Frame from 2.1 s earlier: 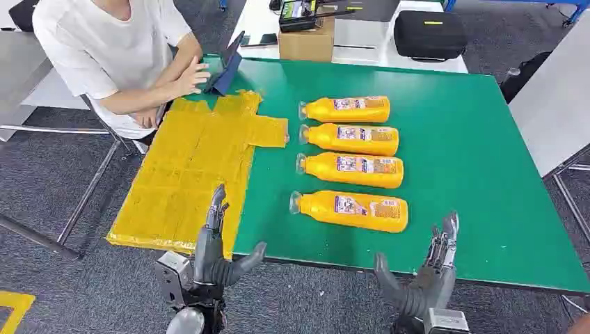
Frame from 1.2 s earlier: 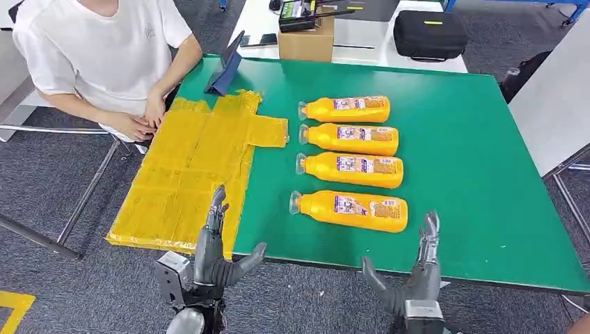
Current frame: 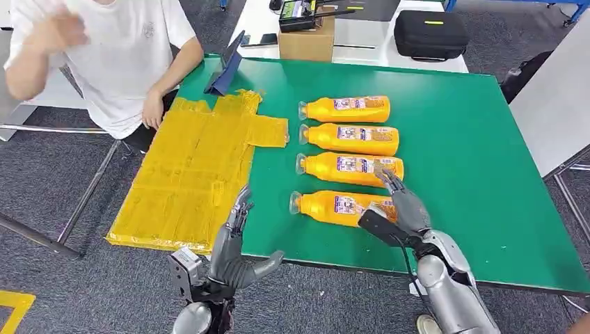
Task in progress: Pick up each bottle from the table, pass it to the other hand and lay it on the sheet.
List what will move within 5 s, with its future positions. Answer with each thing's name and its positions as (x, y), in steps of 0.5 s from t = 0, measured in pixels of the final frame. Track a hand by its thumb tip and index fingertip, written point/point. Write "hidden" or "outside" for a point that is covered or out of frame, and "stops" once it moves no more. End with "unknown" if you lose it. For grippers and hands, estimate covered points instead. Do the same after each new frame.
orange juice bottle: (351, 210) (348, 205) (347, 198) (351, 205) (356, 216) (352, 213) (334, 187) (299, 190) (242, 224) (247, 221) (250, 225)
left robot hand: (281, 253)/(247, 187) (281, 252)/(248, 186) (280, 250)/(247, 184) (273, 248)/(238, 183) (265, 245)/(227, 183) (262, 245)/(223, 183) (278, 255)/(246, 190) (291, 263)/(269, 192) (271, 247)/(254, 171) (265, 239)/(257, 177) (267, 242)/(260, 192)
right robot hand: (370, 214)/(382, 169) (365, 222)/(371, 169) (367, 222)/(367, 169) (370, 230)/(370, 182) (372, 240)/(374, 199) (365, 242)/(373, 200) (341, 226)/(358, 177) (306, 231)/(327, 177) (259, 265)/(273, 208) (258, 268)/(278, 205) (261, 279)/(294, 201)
human hand on the left: (67, 9)/(85, 22) outside outside outside (139, 63)/(144, 70) (155, 76)/(163, 79) (172, 95)/(178, 91) (171, 96)/(178, 91) (171, 96)/(178, 91) (171, 96)/(178, 91) (167, 85)/(173, 83)

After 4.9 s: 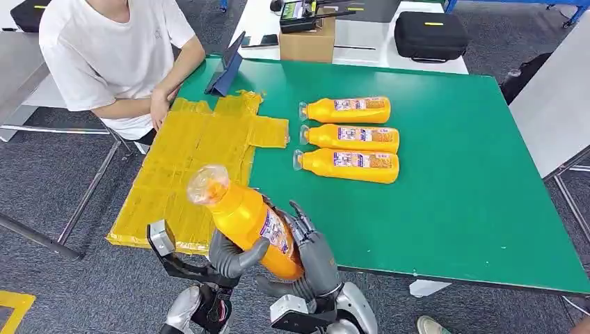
orange juice bottle: (249, 225) (256, 227) (227, 213) (198, 199) (190, 197) (201, 199) (211, 192) (207, 162) (203, 133) (201, 115) (201, 115)
orange juice bottle: (348, 165) (348, 165) (347, 187) (346, 209) (345, 221) stops
left robot hand: (266, 241)/(258, 191) (272, 246)/(268, 197) (243, 229)/(243, 187) (214, 212)/(217, 177) (206, 209)/(214, 175) (228, 209)/(229, 164) (247, 204)/(233, 146) (214, 192)/(179, 135) (181, 179)/(126, 124) (162, 171)/(94, 116) (165, 168)/(95, 111)
right robot hand: (257, 280)/(292, 202) (277, 277)/(300, 197) (291, 277)/(312, 186) (306, 277)/(324, 176) (313, 277)/(329, 171) (312, 273)/(326, 170) (314, 264)/(327, 168) (333, 244)/(347, 162) (353, 224)/(367, 157) (362, 216)/(372, 157) (356, 227)/(356, 166)
human hand on the left: (171, 96)/(178, 91) (150, 39)/(155, 51) (230, 105)/(230, 125) (310, 172)/(305, 198) (282, 125)/(287, 140) (198, 111)/(202, 122) (141, 154)/(133, 173) (138, 132)/(138, 150) (136, 110)/(143, 128) (137, 102)/(147, 118) (142, 113)/(150, 127)

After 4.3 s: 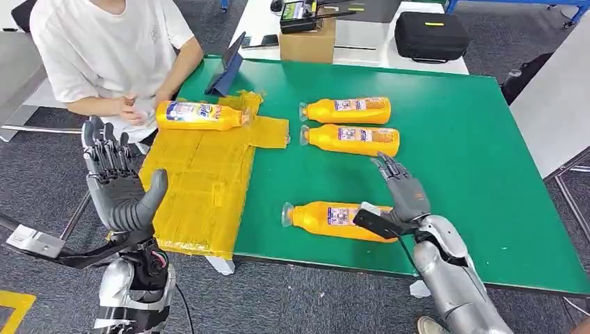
orange juice bottle: (345, 220) (345, 220) (345, 220) (345, 220) (345, 220) (345, 220) (345, 220) (345, 218) (345, 219) (344, 224) (329, 217)
left robot hand: (161, 172)/(94, 118) (164, 169)/(95, 113) (166, 166)/(96, 108) (167, 164)/(96, 104) (165, 161)/(94, 103) (165, 161)/(96, 103) (163, 162)/(95, 104) (159, 167)/(91, 111) (152, 176)/(83, 124) (148, 182)/(78, 131) (161, 187)/(89, 138)
right robot hand: (365, 211)/(379, 153) (358, 222)/(362, 162) (352, 233)/(346, 172) (348, 237)/(333, 176) (353, 222)/(334, 169) (342, 234)/(328, 184) (336, 236)/(326, 191) (339, 234)/(335, 190) (344, 235)/(347, 191) (344, 242)/(348, 197) (337, 241)/(339, 196)
human hand on the left: (135, 97)/(147, 114) (140, 108)/(149, 124) (146, 120)/(151, 133) (150, 129)/(153, 140) stops
human hand on the right: (153, 107)/(156, 121) (151, 110)/(155, 125) (149, 113)/(154, 129) (147, 115)/(153, 132) stops

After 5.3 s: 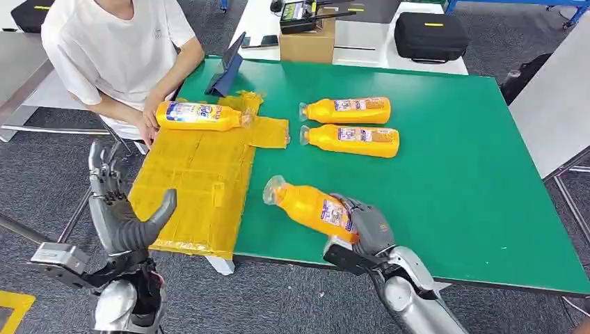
orange juice bottle: (317, 210) (302, 210) (287, 210) (270, 214) (255, 222) (253, 224) (254, 224) (252, 218) (241, 212) (210, 187) (179, 162)
left robot hand: (171, 191)/(97, 142) (213, 212)/(152, 159) (255, 233)/(208, 177) (276, 240)/(244, 177) (266, 230)/(253, 173) (260, 228)/(257, 193) (254, 227)/(255, 191) (251, 212)/(253, 185) (232, 199)/(238, 176) (219, 187)/(219, 157) (206, 175)/(200, 138)
right robot hand: (330, 239)/(332, 195) (310, 244)/(322, 196) (290, 249)/(312, 197) (272, 253)/(295, 200) (260, 255)/(273, 205) (260, 254)/(269, 204) (262, 253)/(268, 200) (249, 257)/(267, 175) (257, 254)/(266, 174) (265, 250)/(268, 172) (273, 247)/(271, 170)
human hand on the left: (155, 128)/(152, 145) (155, 128)/(152, 145) (155, 128)/(152, 145) (155, 128)/(152, 145) (155, 128)/(152, 145) (155, 128)/(152, 145) (155, 128)/(152, 145) (155, 128)/(152, 145) (155, 128)/(152, 145) (191, 91)/(195, 101) (228, 54)/(238, 58)

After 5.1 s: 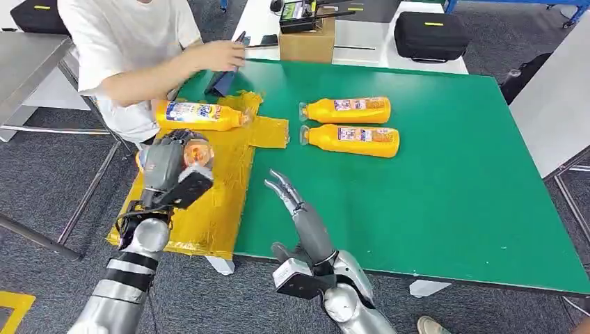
orange juice bottle: (172, 157) (189, 173) (206, 189) (220, 203) (222, 209) (205, 185) (198, 149) (196, 142) stops
orange juice bottle: (352, 140) (351, 169) (350, 197) (348, 220) (348, 220) (348, 220) (348, 220) (348, 220) (348, 220) (352, 218) (354, 217)
left robot hand: (203, 173)/(196, 135) (226, 192)/(223, 153) (250, 211)/(249, 172) (268, 223)/(270, 180) (269, 204)/(271, 146) (246, 157)/(213, 103) (242, 153)/(205, 103) (190, 163)/(140, 123) (148, 169)/(76, 132) (146, 171)/(70, 133) (150, 173)/(76, 133)
right robot hand: (275, 246)/(271, 170) (270, 246)/(264, 171) (265, 246)/(258, 173) (261, 246)/(252, 174) (259, 246)/(251, 170) (276, 248)/(280, 155) (296, 264)/(321, 134) (325, 227)/(363, 143) (341, 237)/(366, 186) (347, 246)/(369, 196) (351, 247)/(371, 193)
human hand on the left: (235, 47)/(246, 49) (219, 56)/(228, 60) (202, 65)/(210, 72) (188, 88)/(190, 100) (183, 165)/(166, 197) (169, 161)/(166, 183) (157, 128)/(151, 151) (150, 114)/(148, 132) (150, 121)/(147, 137) stops

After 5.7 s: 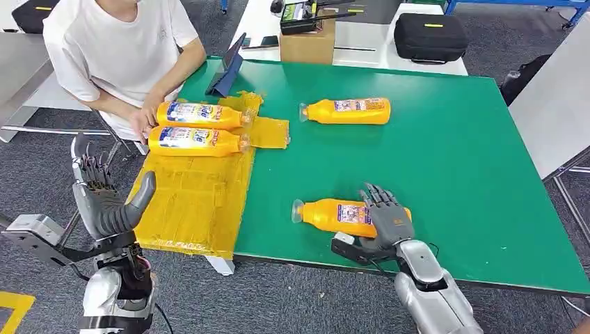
orange juice bottle: (354, 218) (346, 214) (338, 211) (325, 209) (292, 214) (259, 218) (246, 219) (243, 216) (229, 205) (205, 181) (184, 159)
orange juice bottle: (348, 111) (348, 111) (348, 111) (348, 111) (348, 111) (348, 111) (348, 111) (348, 111) (342, 156) (335, 207) (332, 216)
left robot hand: (151, 173)/(80, 134) (167, 179)/(101, 134) (182, 186)/(122, 135) (201, 196)/(148, 138) (232, 219)/(191, 153) (264, 242)/(234, 167) (276, 248)/(252, 171) (271, 241)/(256, 178) (253, 222)/(243, 179) (229, 192)/(210, 159) (214, 172)/(183, 140)
right robot hand: (355, 238)/(368, 184) (354, 236)/(363, 188) (353, 234)/(359, 193) (347, 234)/(349, 196) (319, 242)/(320, 196) (291, 250)/(290, 195) (277, 253)/(274, 194) (271, 255)/(270, 187) (265, 253)/(280, 175) (278, 245)/(306, 159) (302, 240)/(330, 143)
human hand on the left: (151, 120)/(147, 137) (151, 121)/(147, 137) (151, 122)/(147, 137) (150, 123)/(147, 138) (149, 123)/(147, 139) (149, 124)/(146, 141) (142, 82)/(147, 92) (236, 72)/(255, 70) (348, 149)/(355, 156) (362, 187)/(348, 205) (364, 176)/(348, 191)

